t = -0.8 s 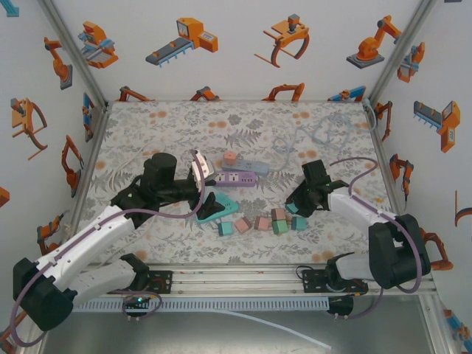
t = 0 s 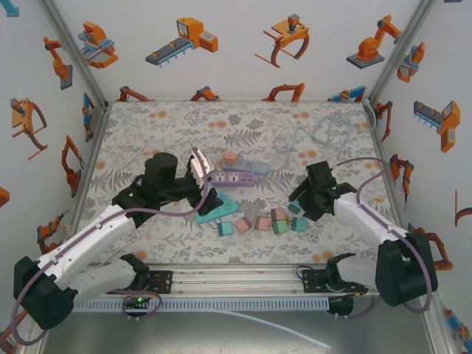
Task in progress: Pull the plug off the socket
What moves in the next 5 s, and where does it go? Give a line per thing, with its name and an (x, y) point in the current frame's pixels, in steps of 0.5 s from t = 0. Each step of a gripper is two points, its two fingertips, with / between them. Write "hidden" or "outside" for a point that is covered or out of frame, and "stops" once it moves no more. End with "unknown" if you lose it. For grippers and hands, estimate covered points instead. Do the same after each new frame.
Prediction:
robot's left gripper: (215, 173)/(225, 193) (201, 156)/(220, 163) (191, 147)/(207, 142) (199, 150)/(212, 148) (207, 151)/(219, 149) (212, 153)/(221, 150) (215, 158)/(222, 156) stops
robot's right gripper: (300, 193)/(311, 204) (274, 145)/(288, 146) (232, 139)/(240, 129) (218, 155)/(222, 141) (220, 156)/(222, 148) stops

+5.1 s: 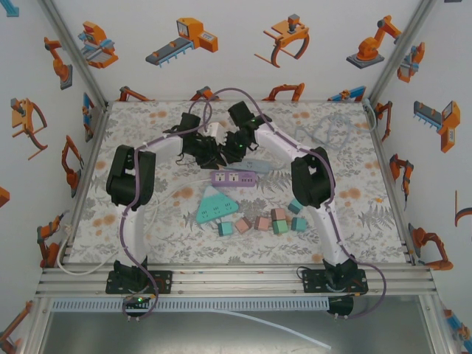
salmon pink cube plug: hidden hidden hidden hidden (264, 174) (258, 206) (253, 213) (254, 213) stops
robot's left gripper: (216, 160)/(223, 157) (216, 159)/(223, 155) (216, 159)/(222, 155) (207, 152)/(214, 147) (211, 135)/(219, 133) (223, 172)/(230, 191) (222, 179)/(229, 207) (222, 179)/(230, 206) (221, 180)/(230, 206) (193, 169)/(214, 186) (128, 172)/(156, 169)
robot's right gripper: (220, 157)/(221, 151) (220, 155)/(222, 149) (215, 141)/(217, 135) (231, 126)/(237, 121) (266, 161)/(272, 162) (252, 192)/(258, 193) (246, 200)/(253, 201) (250, 201)/(260, 202) (258, 194)/(269, 195) (297, 158)/(319, 162) (329, 163)/(353, 169)

